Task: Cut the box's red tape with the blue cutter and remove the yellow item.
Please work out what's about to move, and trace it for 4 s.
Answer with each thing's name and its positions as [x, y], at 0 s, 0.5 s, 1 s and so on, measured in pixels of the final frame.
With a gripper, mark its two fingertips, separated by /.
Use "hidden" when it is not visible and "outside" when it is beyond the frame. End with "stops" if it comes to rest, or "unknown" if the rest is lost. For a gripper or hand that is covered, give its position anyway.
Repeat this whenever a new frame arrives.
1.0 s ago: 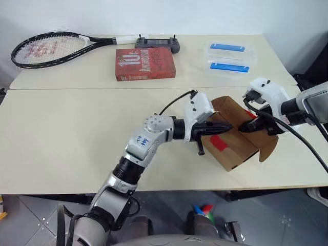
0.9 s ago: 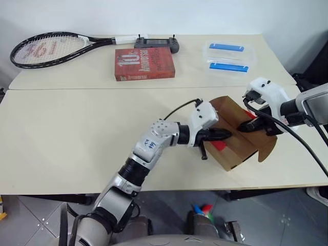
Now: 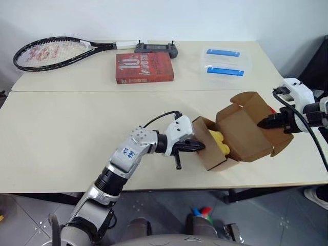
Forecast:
brown cardboard box with red tape: [235, 134] [225, 137] [215, 140] [213, 141] [213, 141] [213, 141] [213, 141] [216, 139] [207, 140]
yellow plush toy: [216, 144] [205, 146] [195, 149] [193, 149] [193, 149] [193, 148] [193, 147] [198, 139] [136, 111]
left gripper: [204, 145]/[205, 147] [184, 138]/[189, 146] [164, 130]/[172, 145] [110, 132]/[118, 151] [111, 119]/[119, 138] [157, 119]/[162, 137] [188, 134]/[192, 148] [203, 132]/[206, 136] [135, 102]/[139, 105]
right gripper: [258, 124]/[257, 126] [245, 127]/[243, 129] [231, 131]/[229, 133] [272, 93]/[261, 113] [251, 117]/[247, 147] [257, 124]/[250, 156] [265, 132]/[251, 164] [263, 132]/[248, 163] [236, 121]/[226, 153]

